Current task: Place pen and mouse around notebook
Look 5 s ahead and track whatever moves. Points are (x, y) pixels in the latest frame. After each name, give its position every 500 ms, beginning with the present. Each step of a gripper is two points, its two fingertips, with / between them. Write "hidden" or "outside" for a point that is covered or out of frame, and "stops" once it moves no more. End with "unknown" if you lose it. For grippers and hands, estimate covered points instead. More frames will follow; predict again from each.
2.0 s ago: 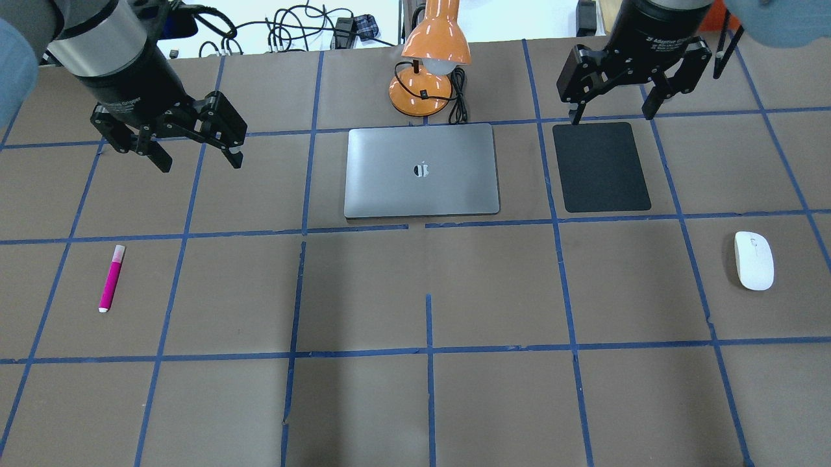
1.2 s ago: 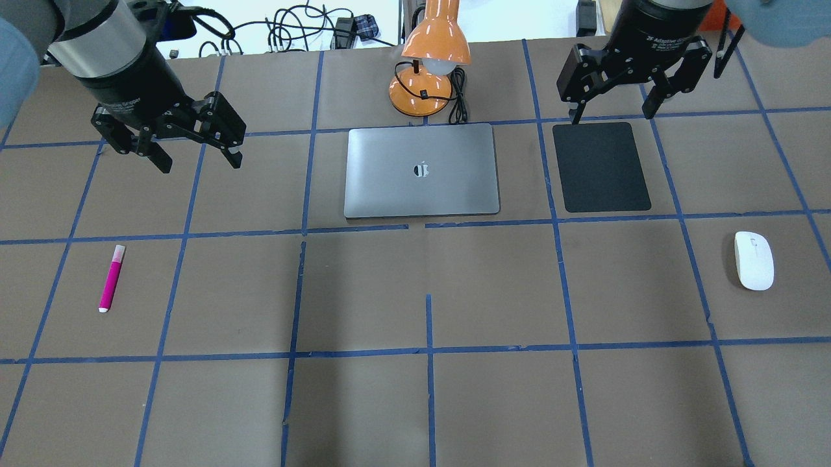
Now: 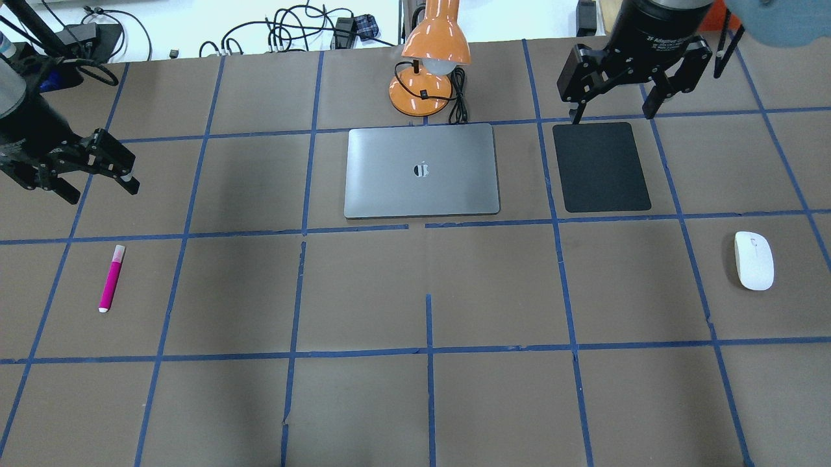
pink pen: (112, 279) (112, 279) (112, 279) (112, 279) (112, 279) (111, 269) (109, 259) (168, 224) (244, 208) (303, 208) (348, 223)
white computer mouse: (753, 261) (753, 261) (753, 261) (753, 261) (753, 261) (753, 261) (753, 261) (753, 261) (754, 262) (760, 254) (738, 195)
robot's left gripper: (80, 200)/(136, 191) (55, 235)/(104, 234) (77, 269)/(121, 271) (85, 278)/(125, 279) (98, 282)/(127, 282) (111, 284)/(119, 284) (105, 270)/(113, 269) (167, 230)/(175, 227) (247, 214)/(255, 209) (305, 216)/(311, 210) (353, 230)/(358, 222)
robot's right gripper: (575, 120)/(643, 115) (580, 118)/(647, 113) (642, 121)/(705, 113) (708, 146)/(765, 139) (737, 182)/(791, 175) (753, 216)/(804, 208) (735, 239)/(787, 243) (731, 251)/(783, 257) (730, 255)/(779, 260) (741, 252)/(774, 254) (725, 188)/(759, 186)

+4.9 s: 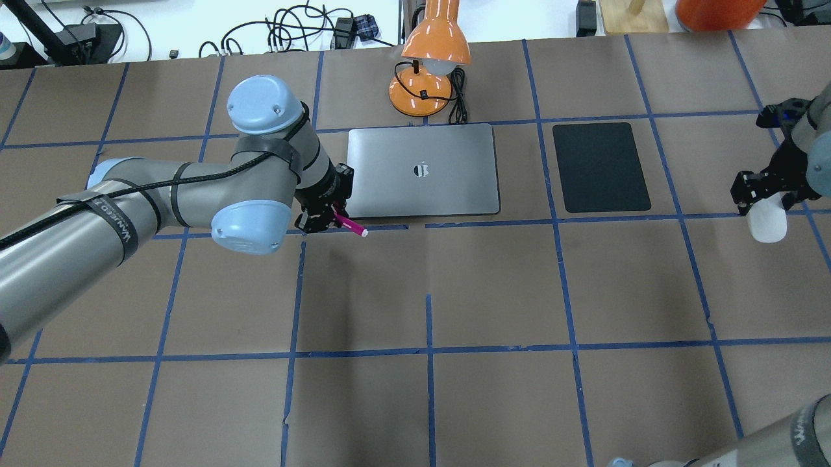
pink pen: (336, 217) (377, 238) (403, 249) (416, 253) stops
white computer mouse: (766, 214) (671, 148) (616, 140) (601, 156) (599, 164) stops
robot's left gripper: (338, 224)/(343, 217) (379, 245)/(382, 237) (405, 254)/(407, 246) (417, 257)/(418, 250) (420, 261)/(421, 254) (421, 263)/(422, 255) (420, 264)/(423, 253) (401, 259)/(421, 224) (337, 220)/(378, 195) (257, 179)/(311, 168) (201, 177)/(262, 168)
robot's right gripper: (741, 210)/(776, 209) (649, 145)/(679, 142) (593, 139)/(620, 136) (583, 156)/(610, 153) (582, 164)/(609, 164) (575, 154)/(618, 155) (556, 120)/(603, 117) (553, 109)/(614, 102) (560, 132)/(626, 122) (561, 132)/(626, 123) (564, 123)/(630, 116)

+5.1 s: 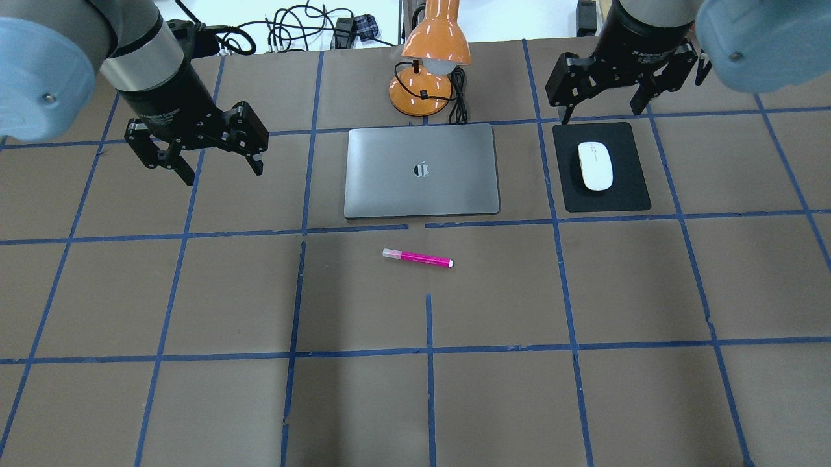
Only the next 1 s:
robot's left gripper: (196, 181)/(259, 171) (189, 205)/(253, 195) (191, 222)/(254, 212)

